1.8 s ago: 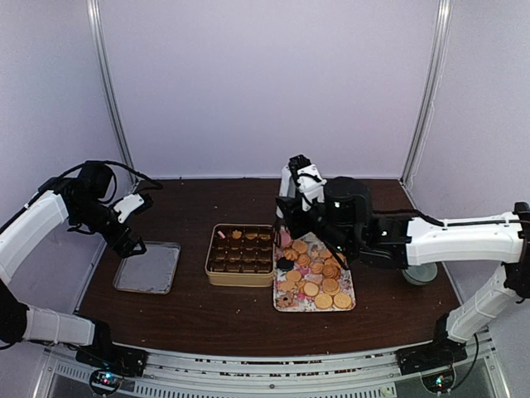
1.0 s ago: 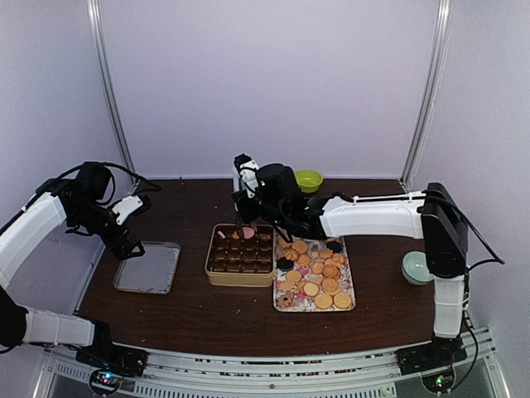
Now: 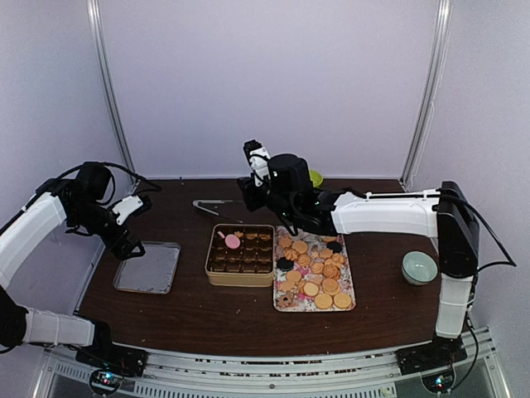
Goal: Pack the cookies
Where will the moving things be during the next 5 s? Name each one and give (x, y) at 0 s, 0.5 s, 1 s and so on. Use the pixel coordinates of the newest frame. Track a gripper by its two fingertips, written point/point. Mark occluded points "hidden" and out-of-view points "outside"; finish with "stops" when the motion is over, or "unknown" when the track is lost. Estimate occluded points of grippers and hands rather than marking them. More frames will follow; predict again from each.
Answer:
robot's left gripper: (128, 233)/(143, 253) (147, 198)/(164, 213) (185, 171)/(200, 183) (201, 186)/(213, 202) (201, 183)/(210, 202) (206, 189)/(212, 208) (211, 208)/(214, 222) (212, 210)/(213, 217) (208, 201)/(208, 202) (206, 196)/(207, 199) (208, 212)/(210, 221)
robot's right gripper: (239, 180)/(251, 175) (263, 196)/(275, 191) (275, 200)/(288, 195) (272, 208)/(286, 203) (272, 207)/(286, 202) (276, 203)/(289, 199) (282, 204)/(295, 200) stops

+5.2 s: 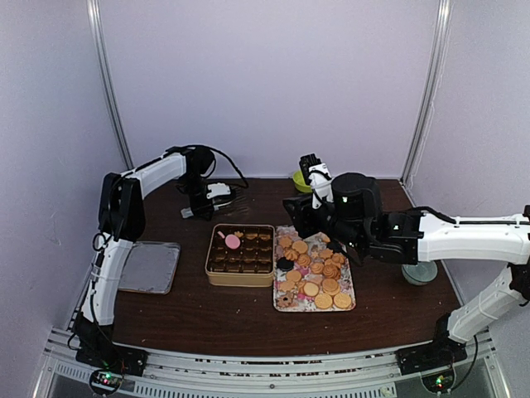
metal tongs with white handles: (215, 206) (215, 206) (215, 206) (215, 208) (215, 211) (213, 214) (219, 154) (226, 128) (233, 131) (234, 133) (246, 159)
robot's left gripper: (208, 211)/(210, 220) (208, 210)/(210, 219) (207, 203)/(210, 213) (206, 210)/(208, 219) (204, 220)/(205, 223) (202, 227)/(202, 228) (210, 178)/(210, 178) (216, 149)/(216, 149) (224, 163)/(224, 163) (225, 164)/(225, 164) (230, 160)/(211, 166)
robot's right gripper: (284, 202)/(296, 198) (280, 206)/(291, 202) (278, 208)/(289, 204) (278, 209)/(289, 205) (278, 207)/(289, 203) (280, 203)/(290, 199) (282, 189)/(294, 186) (259, 143)/(268, 145) (237, 141)/(244, 143) (230, 136)/(233, 138) (240, 164)/(240, 164)

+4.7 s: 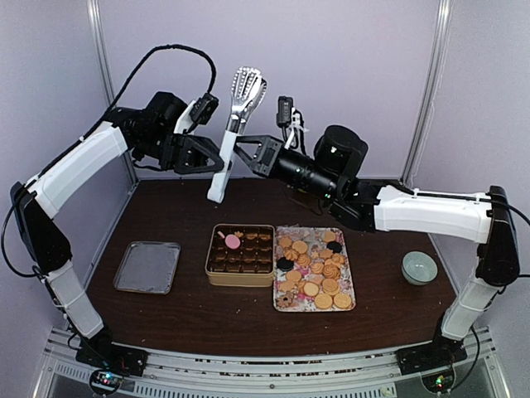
metal tongs with white handles: (234, 134) (256, 182) (248, 227) (244, 228) (244, 222) (243, 152) (250, 109) (258, 99) (261, 106) (261, 113) (259, 125)
robot's left gripper: (230, 165)/(224, 165) (204, 148)/(192, 167) (199, 188)/(189, 209) (201, 212)/(192, 228) (202, 217)/(202, 217) (213, 179)/(213, 179) (219, 131)/(219, 131) (222, 126)/(222, 126) (222, 132)/(222, 132) (222, 141)/(222, 141) (219, 153)/(219, 153)
robot's right gripper: (229, 140)/(229, 140) (261, 183)/(261, 183) (256, 221)/(257, 220) (252, 222)/(252, 222) (249, 218)/(249, 217) (281, 165)/(314, 150) (292, 137)/(313, 141) (263, 100)/(274, 108) (263, 89)/(265, 97) (270, 100)/(270, 106) (277, 105)/(274, 111)

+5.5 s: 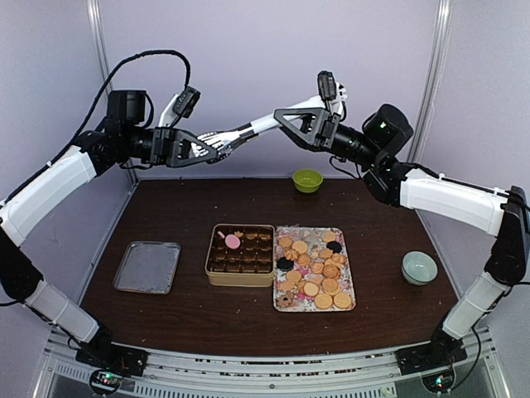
metal tongs with white handles: (258, 127) (270, 133) (272, 159) (235, 196) (229, 207) (225, 211) (224, 217) (224, 223) (226, 219) (234, 210) (248, 201)
robot's left gripper: (217, 153)/(217, 153) (212, 159)/(210, 164) (159, 182)/(175, 190) (129, 202)/(149, 208) (124, 207)/(145, 215) (122, 207)/(143, 216) (121, 207)/(142, 215) (121, 206)/(142, 215) (121, 204)/(142, 213) stops
robot's right gripper: (274, 113)/(271, 116) (281, 117)/(282, 118) (269, 150)/(276, 148) (223, 197)/(233, 191) (217, 208)/(228, 200) (214, 213)/(225, 205) (213, 217)/(223, 209) (213, 218)/(222, 210) (216, 215)/(223, 208) (232, 199)/(240, 194) (237, 204)/(246, 198)

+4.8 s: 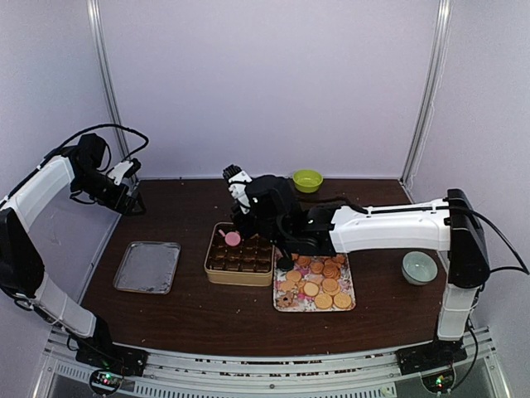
pink round sandwich cookie: (233, 239) (233, 239) (233, 239) (231, 245) (224, 263) (221, 272) (222, 276) (223, 281) stops
metal tongs with white handles: (240, 207) (259, 191) (261, 183) (258, 200) (252, 215) (264, 209) (287, 226) (294, 226) (288, 221) (280, 216) (271, 212)
gold cookie tin with brown compartments: (239, 254) (239, 254) (239, 254) (238, 261) (230, 281) (226, 291) (228, 294) (230, 299) stops
robot's left gripper: (124, 204)/(144, 211) (128, 203)/(147, 211) (158, 224)/(171, 228) (169, 224)/(181, 229) (173, 233)/(184, 240) (178, 262)/(184, 274) (184, 271)/(186, 286) (188, 273)/(185, 289) (165, 215)/(167, 230) (161, 211)/(165, 224) (158, 216)/(163, 226)
robot's right gripper: (235, 204)/(244, 198) (251, 190)/(261, 186) (258, 173)/(267, 170) (248, 200)/(254, 198) (245, 221)/(250, 217) (254, 208)/(260, 205) (284, 229)/(290, 225) (289, 231)/(295, 228) (291, 171)/(298, 168) (288, 164)/(294, 161) (267, 209)/(273, 205)

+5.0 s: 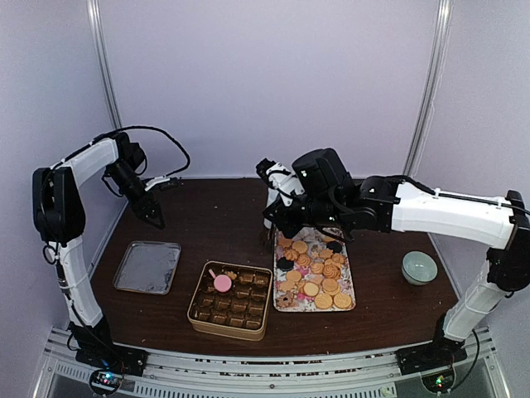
pink round sandwich cookie: (223, 283) (222, 283) (222, 284) (223, 283) (223, 283) (223, 280) (223, 278) (224, 274) (234, 261) (245, 265) (243, 268)
metal tongs with white handles: (271, 211) (243, 237) (224, 252) (218, 252) (213, 252) (213, 250) (214, 252) (218, 249) (232, 232) (244, 236) (243, 240)
robot's left gripper: (157, 219)/(163, 228) (145, 235)/(152, 243) (146, 242)/(153, 252) (147, 245)/(153, 255) (147, 248)/(153, 259) (148, 248)/(153, 260) (148, 248)/(154, 259) (148, 246)/(154, 258) (148, 246)/(154, 258) (150, 247)/(156, 259) (154, 257)/(158, 271)
robot's right gripper: (265, 212)/(271, 207) (237, 239)/(242, 233) (216, 255)/(225, 245) (208, 255)/(219, 243) (203, 254)/(214, 243) (203, 247)/(215, 235) (205, 255)/(215, 244) (208, 250)/(215, 242) (221, 237)/(228, 230) (240, 235)/(246, 229) (235, 239)/(242, 233)

